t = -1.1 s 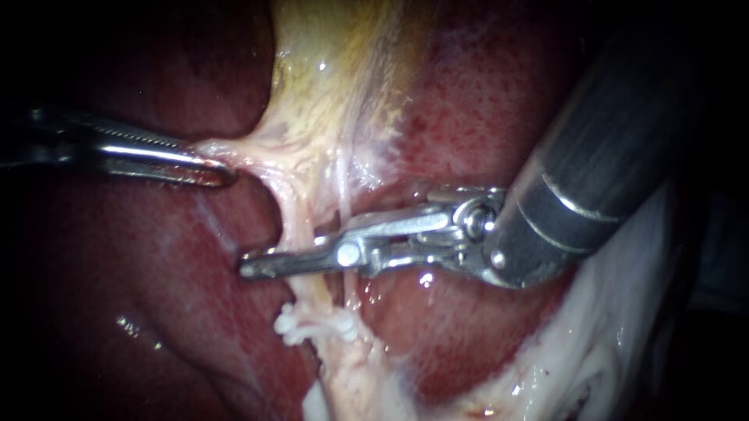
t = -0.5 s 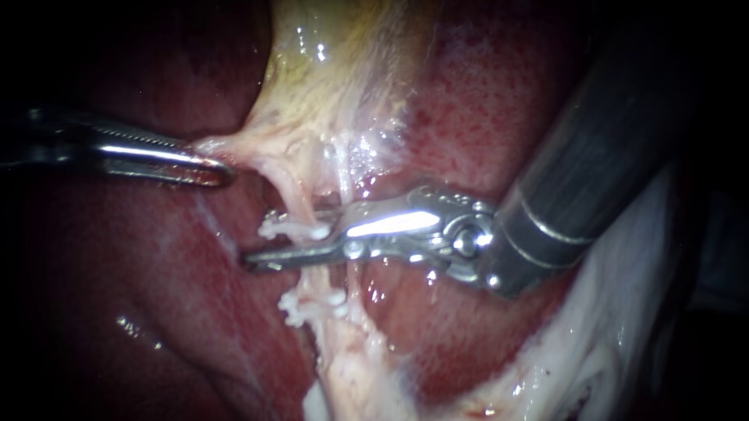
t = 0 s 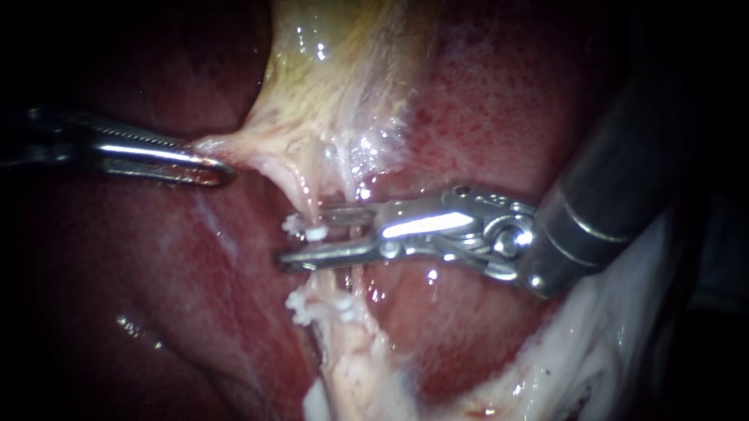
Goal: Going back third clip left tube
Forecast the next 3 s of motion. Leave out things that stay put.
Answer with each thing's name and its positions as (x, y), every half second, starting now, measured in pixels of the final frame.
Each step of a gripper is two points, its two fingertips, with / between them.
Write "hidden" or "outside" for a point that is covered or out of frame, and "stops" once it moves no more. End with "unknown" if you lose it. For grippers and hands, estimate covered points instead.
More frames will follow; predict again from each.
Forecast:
left gripper: (231, 168)/(227, 180) (229, 167)/(226, 180) (231, 168)/(227, 180) (232, 170)/(228, 181) (238, 170)/(235, 182) (245, 170)/(241, 183) (249, 171)/(245, 184)
right gripper: (294, 218)/(279, 262) (325, 213)/(310, 260) (268, 233)/(250, 283) (279, 227)/(262, 272) (347, 218)/(336, 276) (415, 209)/(409, 279) (456, 203)/(453, 281)

